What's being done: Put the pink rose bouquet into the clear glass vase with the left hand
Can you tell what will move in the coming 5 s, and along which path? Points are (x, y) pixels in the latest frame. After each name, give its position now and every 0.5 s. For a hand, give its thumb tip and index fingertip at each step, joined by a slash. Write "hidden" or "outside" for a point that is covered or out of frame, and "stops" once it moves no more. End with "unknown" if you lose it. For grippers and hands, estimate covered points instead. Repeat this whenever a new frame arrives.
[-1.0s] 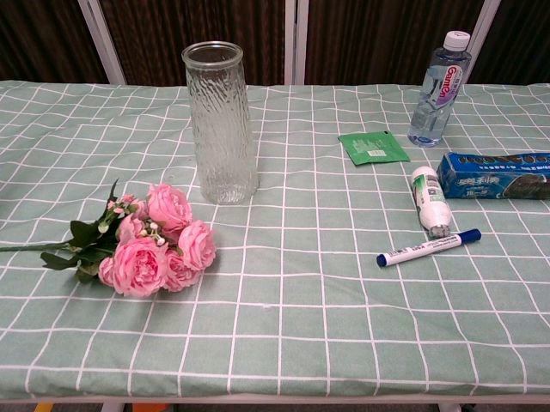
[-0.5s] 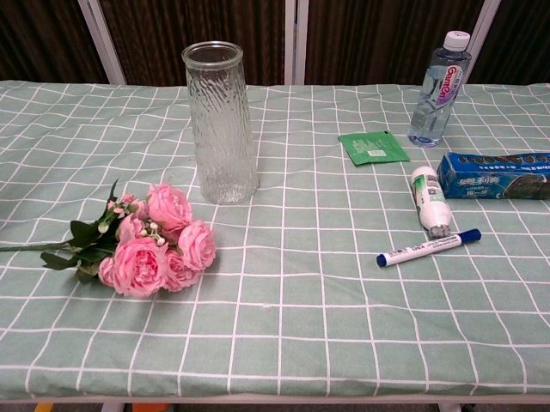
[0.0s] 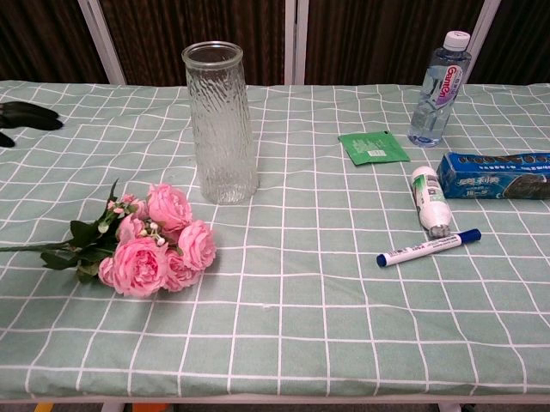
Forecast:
pink rose bouquet: (129, 242) (129, 242) (137, 246) (138, 245) (138, 239) (138, 245) (107, 262) (78, 248) (31, 129) (7, 19) hidden
left robot hand: (14, 144)/(63, 125) (100, 266)/(165, 152) (142, 282)/(212, 179) (143, 286)/(203, 184) (153, 279)/(200, 180) (161, 285)/(206, 198) (151, 282)/(174, 226) (123, 256)/(135, 209) (85, 202)/(90, 154) outside outside

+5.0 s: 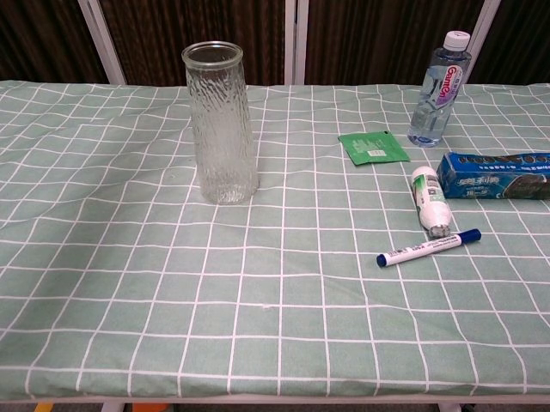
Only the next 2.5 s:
pink rose bouquet: hidden (197, 6) (205, 20) (206, 32) (206, 38) (210, 43)

